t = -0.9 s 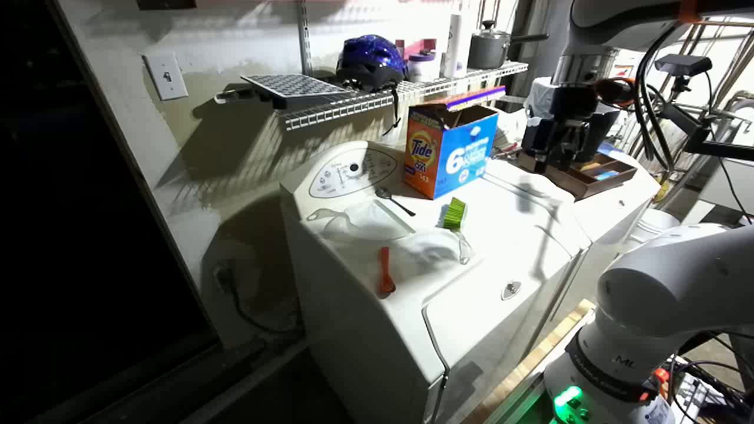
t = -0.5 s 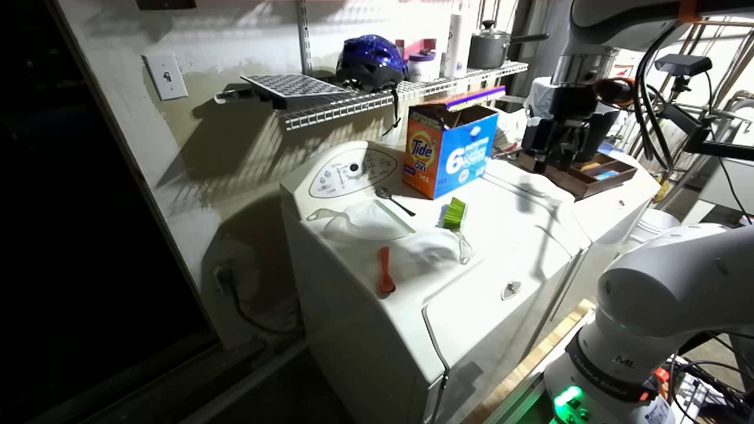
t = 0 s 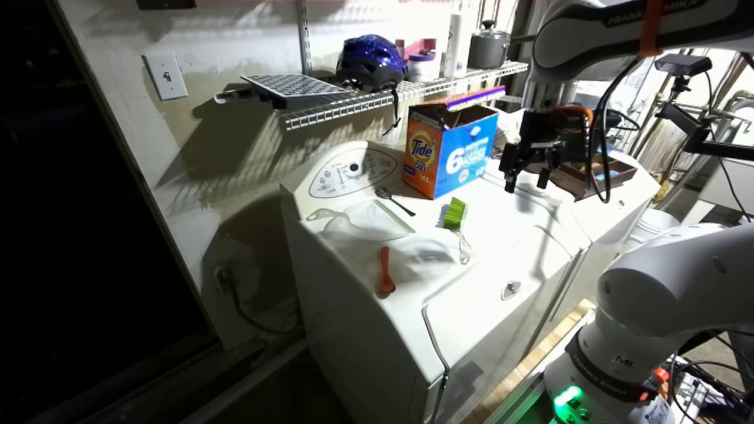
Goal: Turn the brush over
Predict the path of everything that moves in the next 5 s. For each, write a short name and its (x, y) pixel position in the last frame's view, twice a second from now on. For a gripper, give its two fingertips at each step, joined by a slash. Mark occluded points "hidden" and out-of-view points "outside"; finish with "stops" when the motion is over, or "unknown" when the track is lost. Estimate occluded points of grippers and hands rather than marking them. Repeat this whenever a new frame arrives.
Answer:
white brush with green bristles: (458, 227) (458, 227) (458, 227) (458, 227) (458, 227) (461, 228) (468, 231) (476, 233) (485, 235) (484, 233) (479, 228)
gripper: (542, 187)/(511, 192) (515, 207)/(483, 211) (504, 212)/(473, 214) (502, 222)/(472, 226) (493, 231)/(464, 234) (480, 243)/(463, 245) (478, 249)/(474, 250) (503, 244)/(499, 246) (523, 231)/(519, 234) (526, 216)/(523, 220) (518, 206)/(516, 210)

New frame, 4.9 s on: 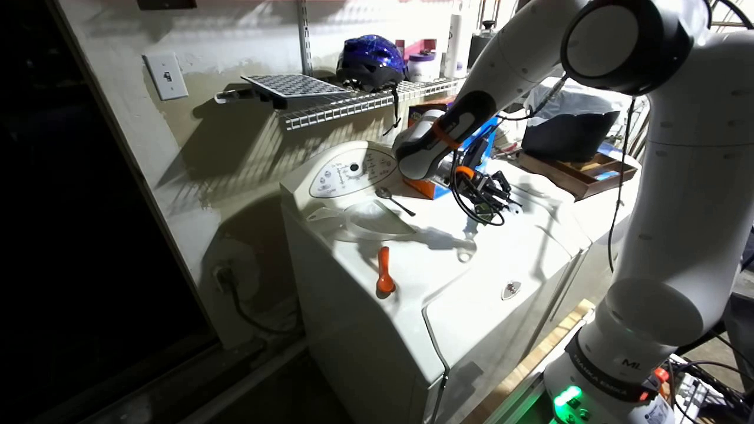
white brush with green bristles: (479, 228) (475, 225) (472, 223) (469, 223) stops
gripper: (520, 206)/(517, 211) (511, 204)/(509, 209) (506, 201)/(505, 206) (500, 200)/(500, 205) (497, 200)/(497, 205) (493, 194)/(493, 214) (487, 188)/(486, 219) (490, 190)/(480, 219) (489, 180)/(470, 205) (488, 177)/(463, 195) (496, 172)/(466, 184)

